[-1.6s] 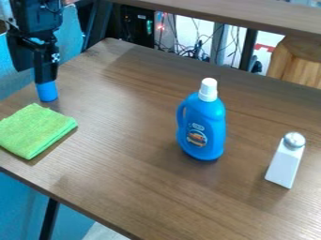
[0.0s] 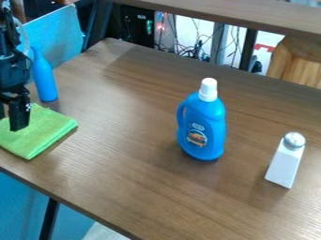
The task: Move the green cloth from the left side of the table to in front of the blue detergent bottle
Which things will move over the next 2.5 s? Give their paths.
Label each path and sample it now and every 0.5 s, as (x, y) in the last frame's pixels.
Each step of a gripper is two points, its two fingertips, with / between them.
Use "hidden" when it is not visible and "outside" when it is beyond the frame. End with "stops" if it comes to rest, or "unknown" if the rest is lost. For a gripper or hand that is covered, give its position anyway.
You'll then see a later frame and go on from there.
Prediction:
green cloth: (31, 130) (31, 132) (47, 147) (75, 167) (135, 194) (131, 195)
black robot gripper: (0, 119)/(20, 129) (2, 130)/(24, 141) (18, 147)/(41, 158) (45, 167)/(68, 179) (103, 193)/(127, 209) (90, 181)/(116, 195)

